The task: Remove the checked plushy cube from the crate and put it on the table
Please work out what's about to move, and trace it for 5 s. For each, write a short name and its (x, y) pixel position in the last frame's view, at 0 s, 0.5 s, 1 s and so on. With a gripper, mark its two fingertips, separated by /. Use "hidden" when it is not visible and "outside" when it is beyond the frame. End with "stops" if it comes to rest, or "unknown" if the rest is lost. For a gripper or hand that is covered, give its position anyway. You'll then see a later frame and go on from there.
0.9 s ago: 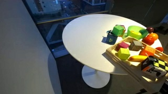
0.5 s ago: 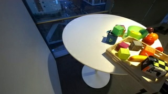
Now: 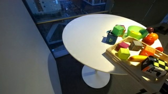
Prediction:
checked plush cube: (155, 67) (155, 67) (155, 67) (155, 67) (155, 67) (154, 67) (154, 65) (154, 58) (154, 51) (147, 41) (134, 35)
gripper: outside outside outside (167, 48)/(165, 57) (161, 54)/(159, 64) (154, 58)/(153, 68) (153, 60)/(151, 67) (154, 59)/(153, 59) (155, 50)/(155, 50) (148, 40)/(148, 40) (137, 34)/(137, 34)

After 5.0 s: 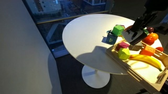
checked plush cube: (134, 35) (122, 34) (114, 37) (97, 38) (90, 39) stops
gripper: (137, 34)/(137, 34) (126, 33)/(126, 33) (119, 33)/(119, 33) (123, 32)/(116, 34) (130, 31)/(117, 35) (138, 30)/(125, 35) (145, 27)/(133, 33) (158, 22)/(146, 29) outside/(163, 23) outside outside

